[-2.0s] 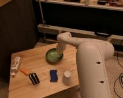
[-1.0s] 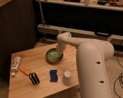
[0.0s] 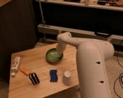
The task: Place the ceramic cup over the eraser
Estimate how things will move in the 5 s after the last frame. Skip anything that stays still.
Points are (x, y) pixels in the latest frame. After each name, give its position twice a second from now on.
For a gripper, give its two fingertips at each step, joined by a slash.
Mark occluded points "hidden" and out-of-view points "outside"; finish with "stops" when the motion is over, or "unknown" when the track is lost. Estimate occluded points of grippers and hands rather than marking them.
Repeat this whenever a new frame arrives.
robot's right gripper: (58, 53)/(59, 53) (58, 53)/(59, 53) (58, 53)/(59, 53) (58, 53)/(59, 53) (58, 53)/(59, 53) (58, 53)/(59, 53) (58, 57)/(59, 57) (59, 60)/(60, 60) (58, 63)/(59, 63) (58, 65)/(59, 64) (56, 67)/(64, 65)

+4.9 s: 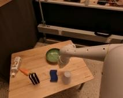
robot's right gripper: (56, 67)/(63, 65) (55, 70)/(67, 66) (55, 66)/(66, 61) (58, 64)/(70, 60) (59, 70)/(72, 65) (62, 73)/(75, 69) (60, 73)/(73, 69) (59, 73)/(72, 69) (59, 73)/(72, 70) (60, 74)/(73, 71) (60, 75)/(73, 72)

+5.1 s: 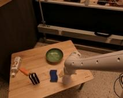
white ceramic cup: (67, 78) (67, 78) (67, 78) (66, 78) (64, 76) (60, 71) (52, 67) (45, 63) (42, 65) (39, 67) (36, 70)
robot's right gripper: (60, 75)/(73, 72) (60, 75)/(73, 72) (60, 75)/(73, 72) (63, 74)/(69, 73) (64, 72)/(65, 72) (59, 64)/(60, 63) (48, 56)/(49, 56) (43, 58)/(44, 57) (39, 62)/(40, 61) (37, 62)/(38, 61) (34, 64)/(35, 63)

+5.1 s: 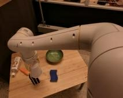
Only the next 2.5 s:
white ceramic cup: (36, 70) (34, 73) (33, 75) (35, 77) (36, 76) (35, 76)
robot's right gripper: (34, 64)/(34, 64) (32, 67)/(33, 67) (30, 69)/(31, 68) (29, 75)/(33, 69) (28, 78)/(37, 66) (27, 78)/(37, 65)

